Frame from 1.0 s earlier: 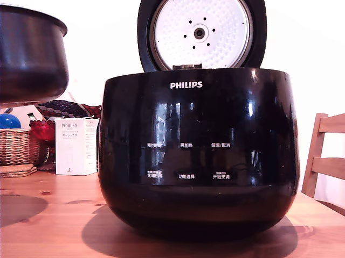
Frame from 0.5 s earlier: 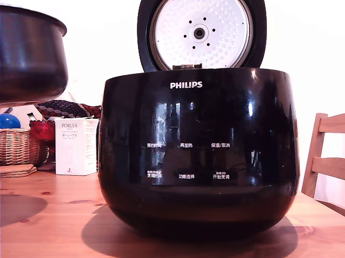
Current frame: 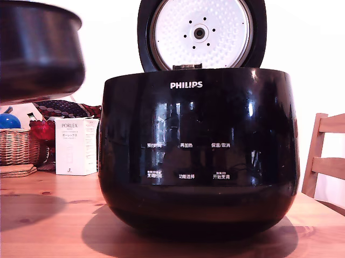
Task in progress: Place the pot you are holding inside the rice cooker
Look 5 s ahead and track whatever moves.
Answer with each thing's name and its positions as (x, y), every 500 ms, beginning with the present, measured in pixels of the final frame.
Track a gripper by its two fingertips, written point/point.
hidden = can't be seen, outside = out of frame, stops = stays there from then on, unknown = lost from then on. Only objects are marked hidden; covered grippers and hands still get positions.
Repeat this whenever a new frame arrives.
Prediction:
dark metal inner pot: (13, 52) (84, 15) (145, 0) (179, 11) (198, 30) (194, 52) (192, 66) (192, 70) (195, 75) (199, 94) (198, 109)
black robot gripper: outside outside outside outside (165, 32)/(172, 26) (158, 54)/(166, 49) (153, 69)/(163, 64) (155, 74)/(163, 67) (158, 75)/(167, 69) (164, 77)/(172, 71) (160, 80)/(167, 75)

